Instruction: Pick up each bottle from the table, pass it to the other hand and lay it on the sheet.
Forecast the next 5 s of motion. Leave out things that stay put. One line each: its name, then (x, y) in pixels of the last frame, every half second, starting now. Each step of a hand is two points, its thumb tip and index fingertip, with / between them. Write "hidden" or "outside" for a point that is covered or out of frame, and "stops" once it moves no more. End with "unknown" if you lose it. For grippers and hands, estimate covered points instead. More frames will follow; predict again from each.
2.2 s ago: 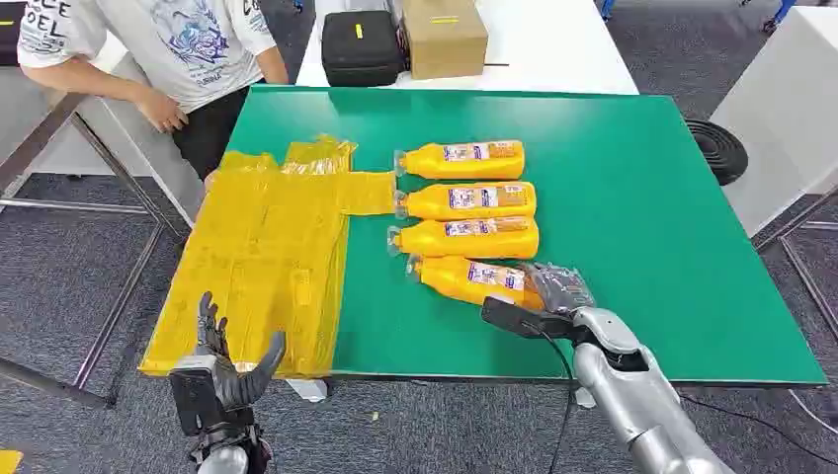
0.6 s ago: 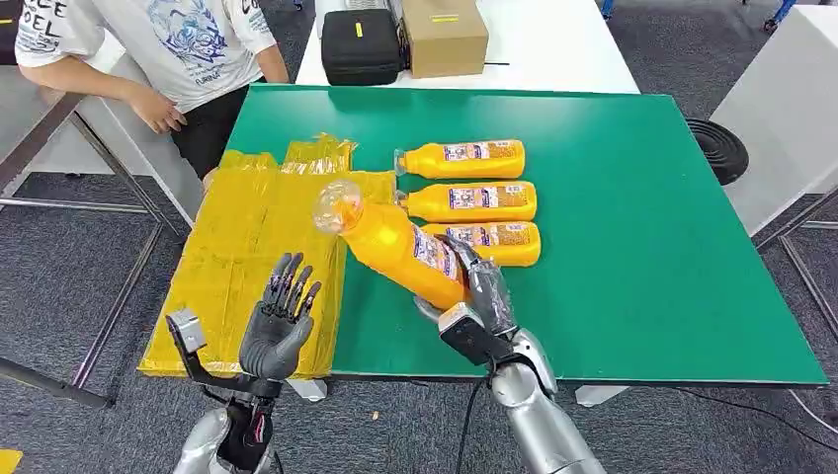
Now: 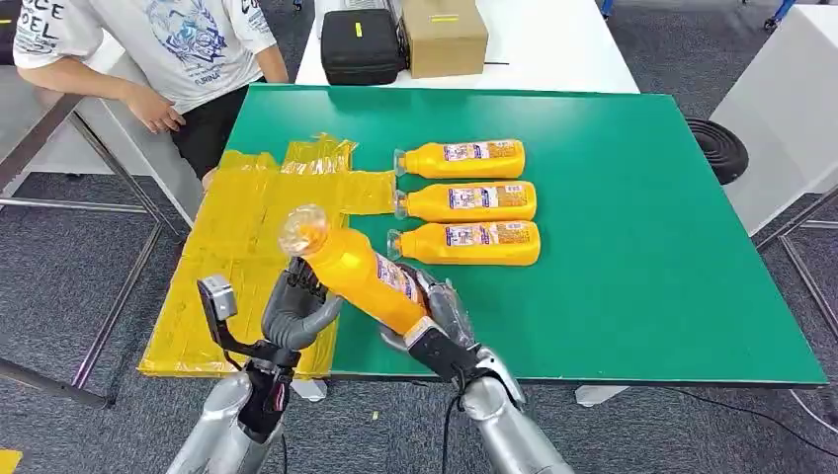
orange detergent bottle: (360, 275) (357, 278) (360, 276) (338, 268) (321, 278) (310, 286) (303, 283) (299, 277) (278, 223) (262, 184) (261, 213)
left robot hand: (339, 300)/(299, 255) (344, 301)/(302, 253) (351, 305)/(312, 240) (360, 305)/(323, 227) (355, 306)/(327, 226) (347, 310)/(321, 247) (340, 304)/(314, 253) (335, 294)/(309, 244) (306, 250)/(268, 194) (272, 216)/(244, 158) (274, 243)/(261, 189)
right robot hand: (382, 330)/(399, 264) (382, 339)/(395, 272) (382, 336)/(398, 274) (365, 329)/(380, 266) (350, 333)/(359, 272) (343, 336)/(347, 277) (339, 347)/(348, 271) (344, 341)/(355, 260) (397, 320)/(383, 238) (430, 313)/(415, 232) (447, 308)/(435, 226)
human hand on the left: (183, 119)/(177, 130) (183, 119)/(177, 130) (183, 119)/(177, 130) (183, 119)/(177, 130) (183, 119)/(177, 130) (183, 119)/(177, 130) (183, 115)/(177, 126) (182, 117)/(176, 126) (183, 129)/(174, 139) (189, 133)/(180, 148) (192, 135)/(184, 151)

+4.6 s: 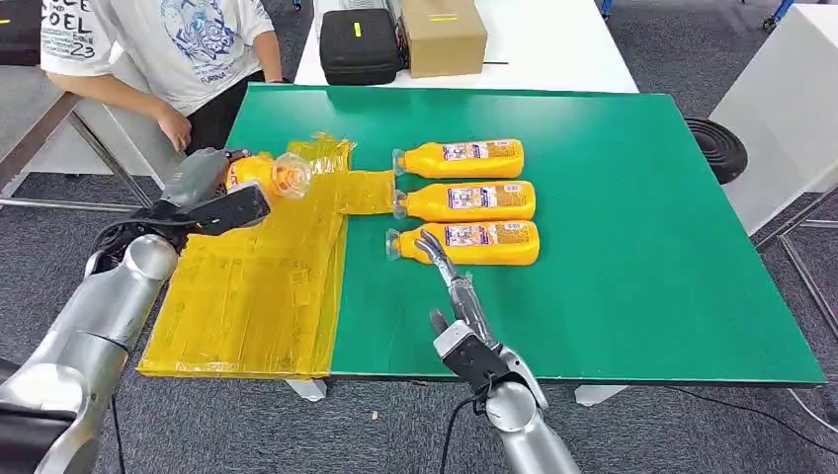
orange detergent bottle: (259, 178) (261, 222) (263, 266) (271, 267) (274, 267) stops
left robot hand: (266, 210)/(241, 152) (276, 251)/(266, 198) (285, 293)/(292, 245) (287, 299)/(306, 239) (288, 301)/(312, 236) (285, 301)/(308, 236) (293, 287)/(316, 217) (283, 280)/(309, 209) (271, 288)/(290, 213) (265, 289)/(272, 206) (270, 276)/(245, 191)
right robot hand: (435, 313)/(422, 232) (450, 306)/(439, 225) (465, 300)/(456, 217) (468, 297)/(459, 216) (470, 296)/(461, 216) (470, 299)/(461, 221) (486, 317)/(466, 223) (494, 326)/(476, 224) (480, 293)/(507, 211) (496, 267)/(532, 188) (482, 264)/(487, 190)

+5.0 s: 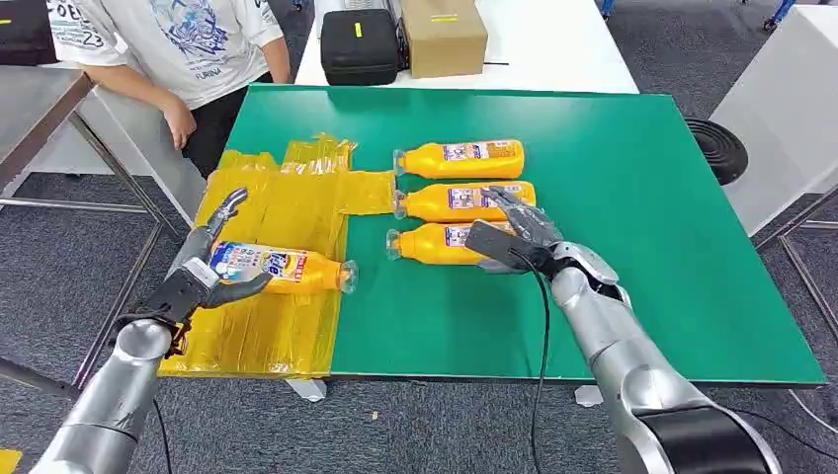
orange detergent bottle: (278, 268) (278, 268) (278, 268) (278, 268) (278, 268) (278, 268) (278, 268) (278, 268) (278, 269) (274, 239) (271, 165)
orange detergent bottle: (466, 244) (466, 244) (466, 244) (466, 244) (465, 244) (462, 246) (457, 249) (453, 252) (453, 253) (453, 256) (451, 261)
left robot hand: (270, 276)/(245, 191) (262, 270)/(229, 186) (261, 275)/(229, 194) (261, 280)/(229, 202) (262, 280)/(232, 202) (263, 280)/(234, 202) (263, 279)/(235, 203) (267, 275)/(239, 199) (275, 266)/(245, 192) (276, 264)/(247, 189) (280, 264)/(252, 190)
right robot hand: (482, 264)/(487, 190) (473, 275)/(470, 206) (490, 279)/(487, 213) (507, 283)/(504, 220) (506, 284)/(504, 221) (506, 281)/(503, 218) (508, 273)/(500, 209) (508, 275)/(498, 212) (505, 288)/(498, 227) stops
human hand on the left: (195, 127)/(185, 145) (195, 127)/(185, 145) (195, 127)/(185, 145) (195, 127)/(185, 145) (195, 127)/(185, 145) (195, 127)/(184, 145) (194, 127)/(184, 144) (200, 145)/(185, 170) (217, 194)/(193, 232) (230, 209)/(209, 237) (228, 140)/(212, 172)

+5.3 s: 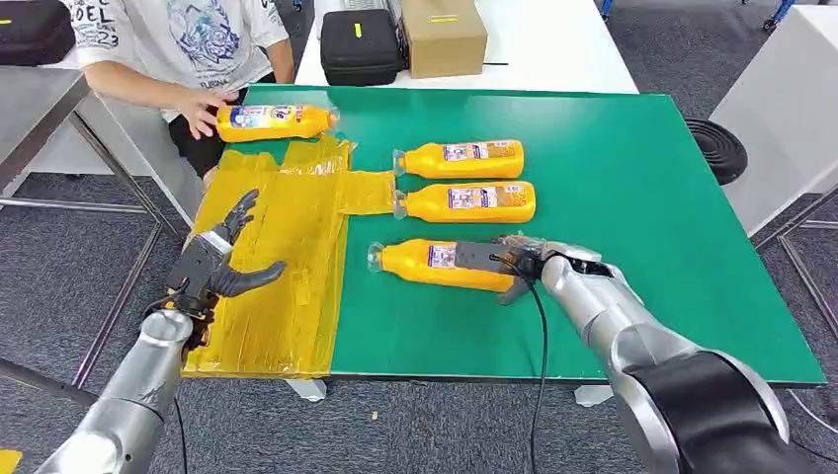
orange detergent bottle: (448, 264) (447, 264) (441, 247) (432, 218) (410, 209) (368, 231) (338, 249) (333, 258) (335, 261) (331, 268) (327, 275)
left robot hand: (284, 264)/(257, 191) (287, 268)/(261, 195) (268, 264)/(238, 200) (236, 254)/(197, 206) (237, 252)/(194, 213) (290, 264)/(248, 223) (328, 279)/(296, 221) (337, 295)/(326, 209) (342, 303)/(336, 211) (351, 305)/(345, 216) (360, 306)/(354, 220)
right robot hand: (500, 300)/(495, 240) (498, 297)/(497, 240) (488, 286)/(494, 229) (473, 268)/(488, 212) (448, 267)/(468, 210) (409, 289)/(429, 230) (383, 307)/(399, 246) (378, 313)/(393, 253) (375, 317)/(391, 256) (366, 325)/(382, 263) (357, 333)/(373, 271)
human hand on the left: (236, 96)/(215, 126) outside outside outside outside outside outside (199, 55)/(211, 59) (211, 138)/(207, 153) (213, 150)/(207, 170) (216, 161)/(207, 187)

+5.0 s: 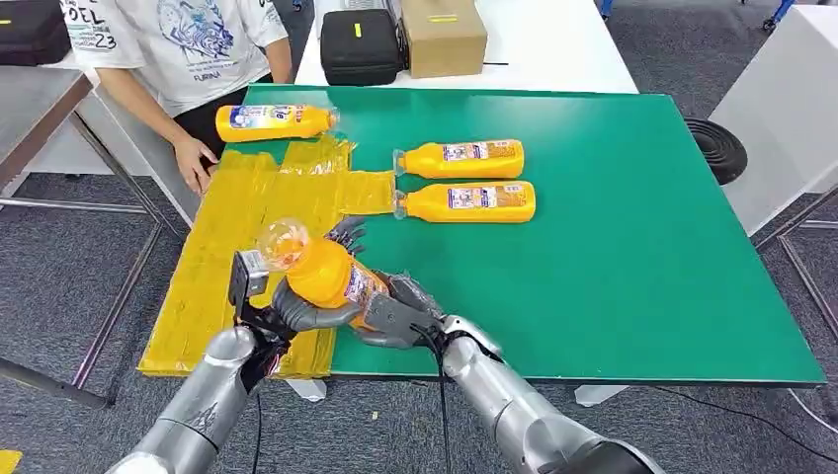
orange detergent bottle: (327, 275) (320, 279) (316, 275) (299, 249) (265, 195) (279, 192) (277, 241) (275, 257) (274, 271) stops
orange detergent bottle: (467, 202) (467, 202) (467, 202) (467, 202) (467, 202) (467, 202) (467, 202) (467, 202) (467, 202) (468, 203) (480, 233)
orange detergent bottle: (461, 160) (461, 160) (461, 160) (461, 160) (461, 160) (461, 160) (461, 160) (461, 160) (461, 160) (462, 161) (476, 188)
left robot hand: (360, 306)/(354, 220) (351, 305)/(342, 245) (346, 300)/(334, 244) (330, 271)/(308, 225) (296, 224)/(239, 180) (290, 223)/(269, 162) (289, 269)/(298, 217) (293, 285)/(301, 234) (289, 299)/(301, 248) (284, 302)/(300, 248) (283, 307)/(304, 243)
right robot hand: (357, 333)/(373, 271) (354, 337)/(367, 271) (352, 335)/(359, 256) (358, 315)/(359, 241) (369, 320)/(355, 240) (381, 329)/(377, 244) (397, 347)/(423, 256) (397, 354)/(423, 259) (398, 356)/(424, 262) stops
human hand on the left: (216, 161)/(207, 187) (215, 161)/(207, 188) (215, 161)/(207, 187) (215, 161)/(207, 187) (214, 162)/(206, 186) (211, 160)/(202, 183) (213, 162)/(207, 187) (213, 162)/(207, 187) (207, 138)/(205, 161) (234, 72)/(244, 88) (441, 216)/(429, 246)
human hand on the right: outside outside outside outside outside outside outside outside outside (257, 41)/(269, 51) (411, 190)/(456, 182)

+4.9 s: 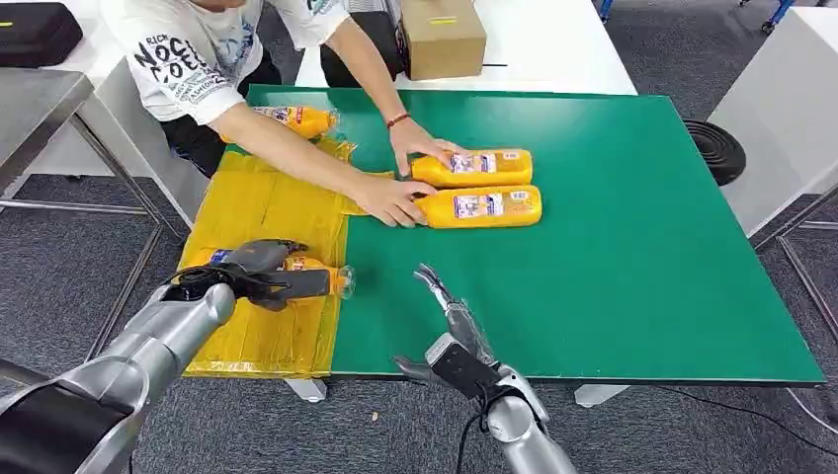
orange detergent bottle: (473, 207) (502, 313) stops
orange detergent bottle: (467, 168) (499, 252) (493, 265) (484, 257) (481, 253) stops
left robot hand: (283, 306)/(305, 245) (283, 308)/(300, 236) (282, 307)/(300, 235) (278, 304)/(298, 232) (273, 293)/(297, 221) (256, 296)/(277, 223) (254, 293)/(261, 216) (268, 279)/(255, 196) (281, 266)/(249, 177) (278, 283)/(240, 194) (257, 278)/(207, 187)
right robot hand: (395, 359)/(420, 266) (394, 357)/(420, 265) (395, 355)/(418, 263) (394, 354)/(416, 262) (397, 355)/(421, 265) (398, 352)/(424, 263) (417, 336)/(442, 250) (450, 311)/(472, 230) (482, 285)/(501, 211) (507, 318)/(515, 241) (504, 325)/(499, 242)
human hand on the left: (435, 191)/(424, 221) (455, 289)/(440, 318) (408, 260)/(402, 291) (282, 169)/(273, 188) (252, 202)/(225, 230) (225, 222)/(191, 253) (213, 217)/(185, 244) (210, 201)/(193, 222) (207, 185)/(200, 200) (209, 213)/(170, 236) (233, 228)/(207, 266)
human hand on the right: (405, 174)/(449, 164) (429, 241)/(475, 239) (425, 254)/(465, 255) (406, 241)/(432, 249) (348, 169)/(375, 174) (276, 95)/(294, 101) outside outside outside outside outside

